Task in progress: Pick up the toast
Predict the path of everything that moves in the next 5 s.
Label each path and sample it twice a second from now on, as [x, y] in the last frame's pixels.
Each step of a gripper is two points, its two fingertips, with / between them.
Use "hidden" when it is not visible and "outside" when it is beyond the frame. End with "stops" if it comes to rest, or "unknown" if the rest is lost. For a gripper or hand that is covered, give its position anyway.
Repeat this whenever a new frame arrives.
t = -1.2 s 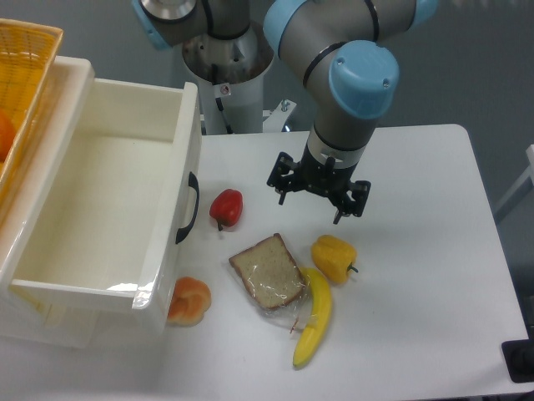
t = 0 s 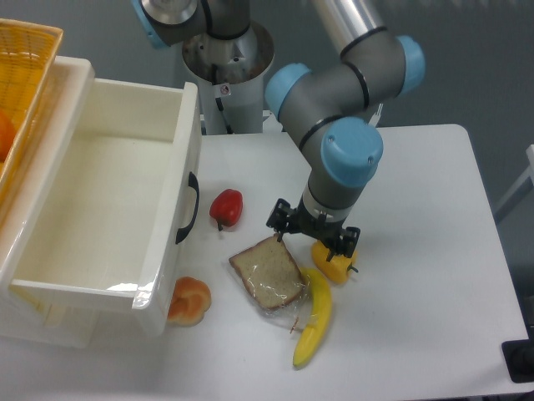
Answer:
gripper: [327, 257]/[282, 239] [318, 270]/[275, 254] [310, 261]/[267, 253] [311, 261]/[270, 255] [312, 262]/[271, 257] [314, 266]/[273, 262] [311, 267]/[268, 262] [306, 268]/[264, 263] [308, 268]/[267, 263] [306, 264]/[264, 259] [300, 265]/[259, 260]

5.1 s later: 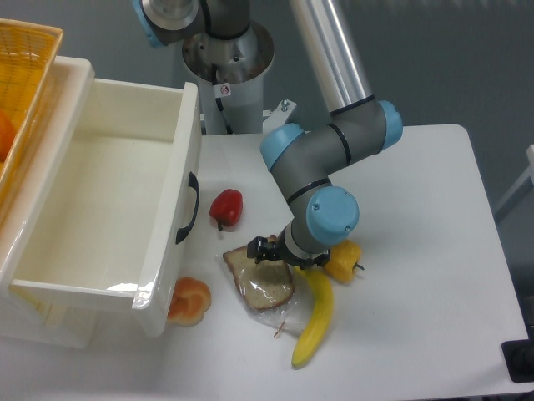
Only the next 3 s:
toast slice in clear plastic bag: [261, 278] [258, 279] [255, 279] [253, 280] [255, 281] [268, 284] [277, 280]
gripper: [300, 265]/[259, 260] [298, 265]/[261, 262] [290, 266]/[268, 264] [281, 266]/[278, 267] [281, 266]/[281, 266] [288, 264]/[288, 264] [291, 251]/[291, 251]

